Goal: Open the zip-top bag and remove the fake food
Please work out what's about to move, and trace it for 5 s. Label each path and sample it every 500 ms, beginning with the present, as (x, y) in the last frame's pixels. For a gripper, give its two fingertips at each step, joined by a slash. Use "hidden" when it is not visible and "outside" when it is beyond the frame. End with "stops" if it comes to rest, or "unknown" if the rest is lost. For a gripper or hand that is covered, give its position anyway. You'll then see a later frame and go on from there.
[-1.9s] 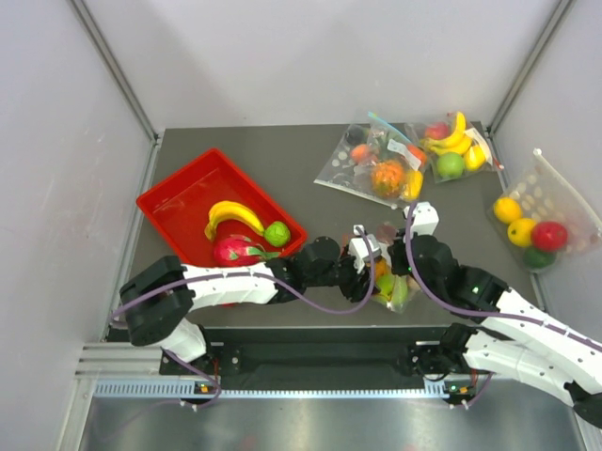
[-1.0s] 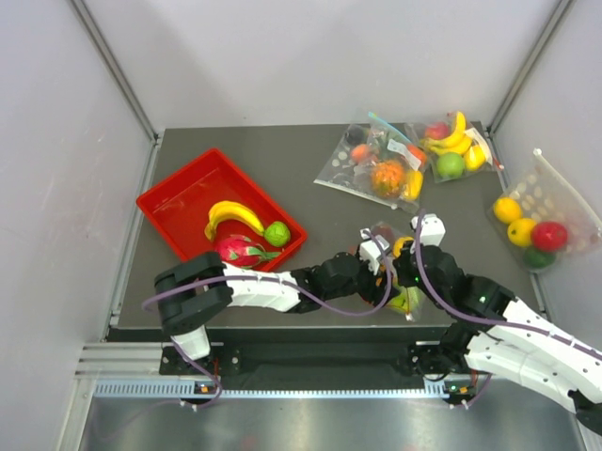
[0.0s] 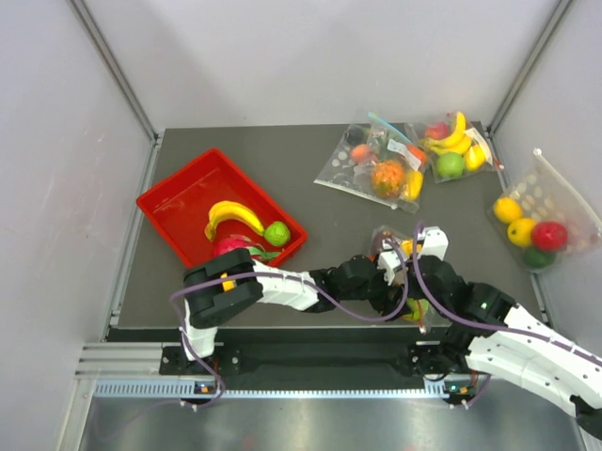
clear zip-top bag with orange zipper: (404, 275) (409, 274) (404, 278) (400, 278) (392, 272) (382, 266) (379, 265) (380, 264) (381, 264) (385, 265) (393, 265)
green apple: (414, 306) (415, 304) (404, 304) (387, 295) (346, 252) (254, 204) (213, 201) (193, 214) (178, 220) stops
knobbly orange ginger root: hidden hidden (406, 296) (401, 294) (392, 285) (384, 276) (383, 274) (383, 273) (384, 273) (388, 275) (391, 276)
dark red round fruit: (386, 243) (393, 241) (394, 244) (397, 244) (398, 241) hidden hidden hidden hidden (401, 236) (401, 235)
robot's left gripper: (397, 289)/(412, 311) (405, 294)/(416, 309) (393, 291)/(404, 307) (374, 290)/(386, 307) (339, 254)/(355, 268) (243, 202)/(263, 202) (179, 216)/(198, 208) (178, 216)/(207, 204) (267, 209)/(298, 218) (343, 249)/(366, 271) (360, 259)/(381, 279)
robot's right gripper: (405, 275)/(405, 275) (414, 276)/(414, 276) (403, 274)/(403, 274) (399, 268)/(399, 268) (397, 263)/(397, 263) (379, 250)/(379, 250) (378, 246)/(378, 246) (380, 244)/(380, 244) (380, 246)/(380, 246) (384, 246)/(384, 246) (386, 247)/(386, 247)

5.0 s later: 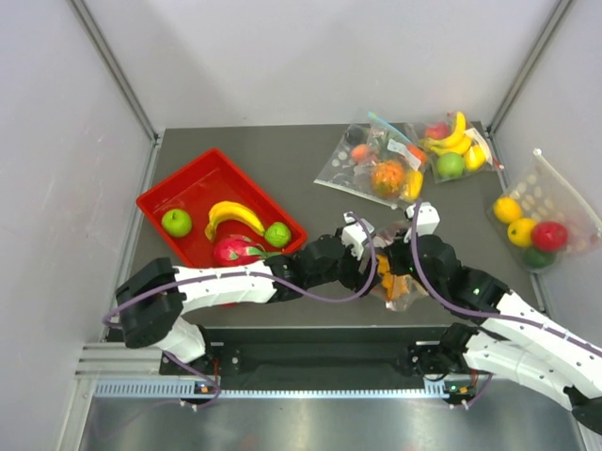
knobbly orange ginger root: (391, 276) (391, 281) (391, 283) (391, 283) (389, 275) (387, 271) (374, 275) (361, 264) (286, 197) (216, 180) hidden
robot's left gripper: (360, 259)/(381, 278) (365, 260)/(385, 277) (366, 261)/(383, 277) (374, 267)/(381, 276) (378, 270)/(378, 271) (372, 267)/(373, 267) (353, 273)/(353, 274) (344, 267)/(344, 267) (262, 205)/(263, 205) (204, 197)/(205, 197) (183, 200)/(210, 191)
robot's right gripper: (386, 247)/(386, 247) (385, 254)/(385, 254) (389, 259)/(389, 259) (390, 259)/(390, 259) (389, 260)/(389, 260) (390, 258)/(390, 258) (397, 256)/(397, 256) stops

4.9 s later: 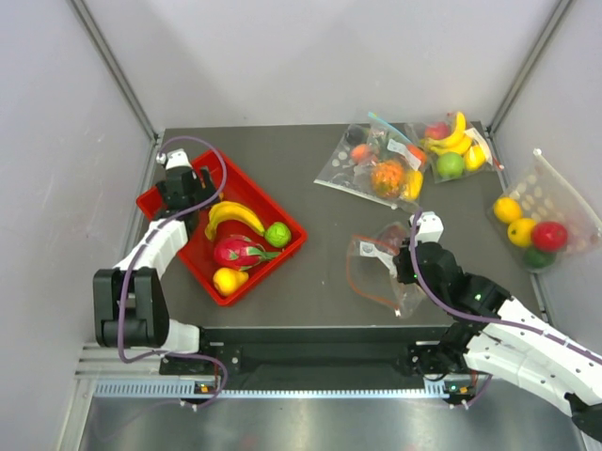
clear zip-top bag with orange zipper: (388, 269) (388, 269) (390, 267) (395, 267) (397, 270) (396, 269) (396, 269) (395, 269) (398, 270) (403, 271) (405, 272)
yellow bell pepper: hidden hidden hidden hidden hidden (422, 260) (418, 262) (407, 271) (404, 275) (411, 281) (418, 279)
small beige garlic bulb: (421, 288) (421, 288) (423, 287) (427, 285) hidden (433, 280) (430, 283) (425, 280) (424, 277) (427, 278) hidden
robot's left gripper: (183, 202)/(210, 192) (253, 193)/(281, 198) (339, 233)/(360, 256) (366, 267)/(383, 290) (368, 265)/(387, 287) (365, 264)/(385, 285) (363, 266)/(383, 287) (362, 266)/(382, 288) (379, 269)/(397, 291) (394, 267)/(411, 289) (400, 282)/(400, 282)
robot's right gripper: (396, 257)/(396, 257) (396, 257)/(396, 257) (395, 251)/(395, 251) (392, 249)/(392, 249) (382, 252)/(409, 248) (405, 243)/(441, 246) (405, 244)/(433, 248) (410, 253)/(410, 253) (408, 254)/(408, 254) (405, 258)/(405, 258) (404, 258)/(404, 258)

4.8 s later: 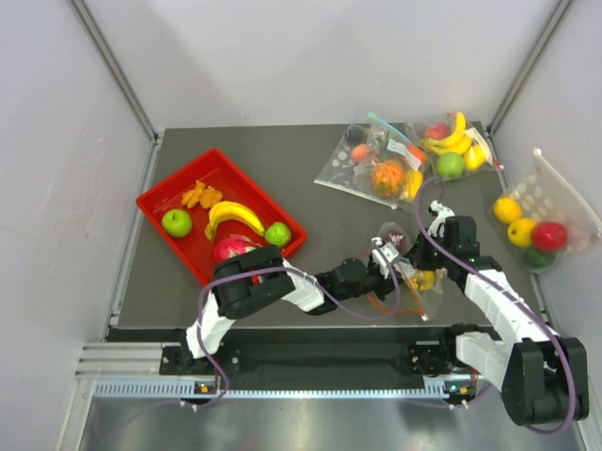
clear zip-top bag with orange zipper: (406, 272) (404, 272) (405, 272) (407, 270) (403, 271) (398, 273) (396, 271) stops
yellow bell pepper: (420, 278) (415, 280) (417, 280) (422, 278) (406, 279) (377, 279) (325, 253) (236, 218) hidden hidden (189, 238)
small beige garlic bulb: hidden (432, 278) hidden hidden (416, 285) (417, 283) (418, 281) (416, 280) stops
robot's left gripper: (406, 278)/(406, 278) (395, 277)/(406, 294) (405, 271)/(421, 296) (409, 267)/(427, 288) (399, 271)/(414, 288) (365, 280)/(381, 298) (333, 264)/(352, 282) (210, 212)/(236, 208) (178, 222)/(203, 213) (183, 223)/(214, 213) (250, 210)/(283, 220)

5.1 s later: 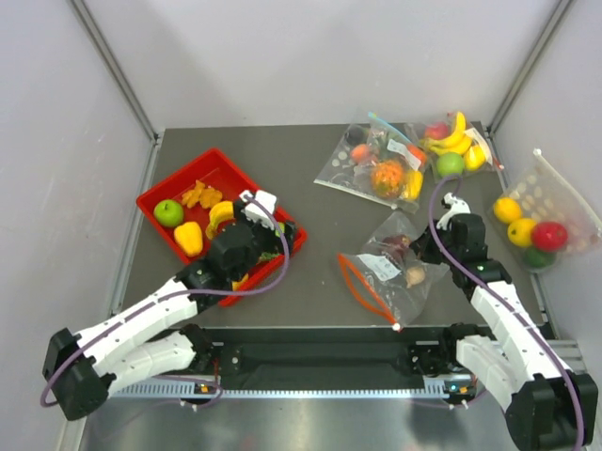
clear zip-top bag with orange zipper: (393, 269) (394, 269) (393, 269) (395, 272) (397, 276) (398, 281) (394, 277) (386, 272) (379, 270) stops
small beige garlic bulb: (415, 275) (410, 270) (407, 273) (404, 278) (406, 285) (410, 292) (405, 288) (393, 284) (383, 280) (381, 281) hidden
dark red round fruit: (397, 247) (395, 249) (394, 251) (395, 250) (397, 250) (398, 249) (394, 246) (390, 244) (388, 242) (387, 243) (383, 240)
robot's left gripper: (265, 213)/(297, 226) (341, 282)/(355, 313) (366, 285)/(379, 315) (374, 269)/(392, 297) (384, 265)/(402, 293) (390, 276)/(406, 305) (379, 275)/(398, 302) (356, 253)/(377, 275) (367, 260)/(384, 286) (377, 265)/(393, 291) (378, 275)/(384, 283)
robot's right gripper: (411, 245)/(411, 245) (410, 242)/(410, 242) (409, 244)/(409, 244) (409, 257)/(409, 257) (409, 272)/(409, 272) (410, 271)/(410, 271) (410, 252)/(441, 263) (403, 265)/(433, 274) (400, 284)/(405, 286) (397, 283)/(399, 283) (398, 279)/(400, 280)

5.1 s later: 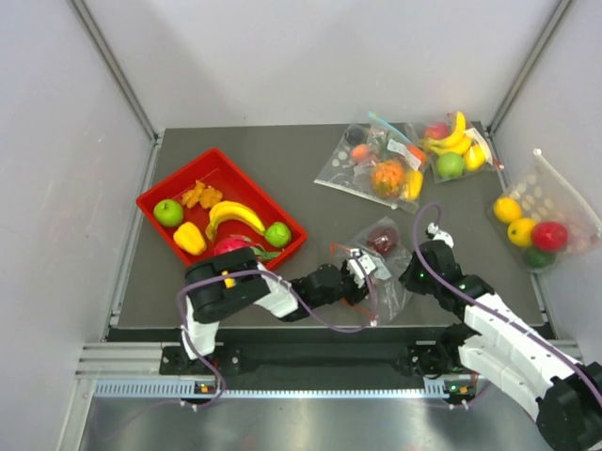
robot's left gripper: (371, 278)/(376, 286) (345, 272)/(351, 280) (266, 227)/(275, 230) (215, 197)/(225, 196) (192, 189)/(220, 182) (218, 188)/(247, 186) (313, 246)/(329, 265) (339, 279)/(349, 299) (346, 270)/(358, 288) stops
robot's right gripper: (401, 278)/(402, 278) (406, 275)/(407, 276) (405, 269)/(406, 269) (404, 269)/(405, 269) (404, 269)/(405, 269) (404, 269)/(404, 269) (405, 265)/(406, 265) (405, 265)/(407, 266) (399, 253)/(416, 255) (386, 231)/(405, 231) (381, 228)/(391, 228)

